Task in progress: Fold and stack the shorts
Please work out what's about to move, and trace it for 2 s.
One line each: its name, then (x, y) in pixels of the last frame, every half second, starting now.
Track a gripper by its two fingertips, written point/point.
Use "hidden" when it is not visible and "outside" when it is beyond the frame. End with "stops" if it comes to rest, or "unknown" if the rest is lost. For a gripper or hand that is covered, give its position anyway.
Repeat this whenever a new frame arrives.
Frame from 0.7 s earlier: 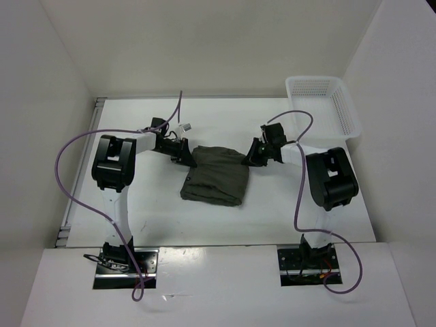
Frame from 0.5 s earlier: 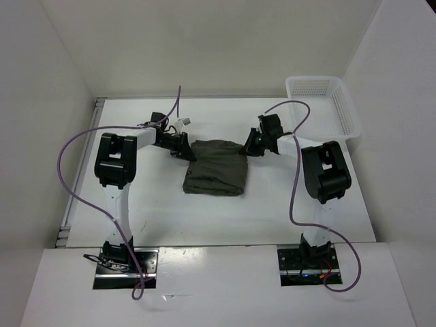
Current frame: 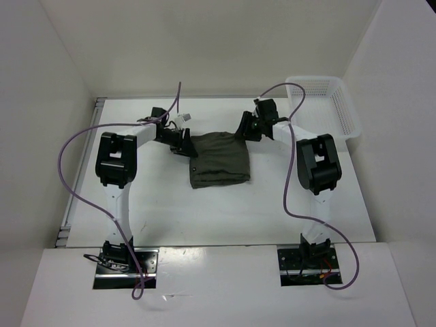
robot's left gripper: (192, 156)/(197, 156) (176, 137)/(189, 139) (108, 130)/(127, 126) (97, 132)/(119, 129) (96, 134)/(119, 131)
robot's right gripper: (235, 135)/(244, 138) (246, 113)/(266, 117) (283, 107)/(306, 113) (289, 113)/(313, 120) (290, 113)/(314, 120)

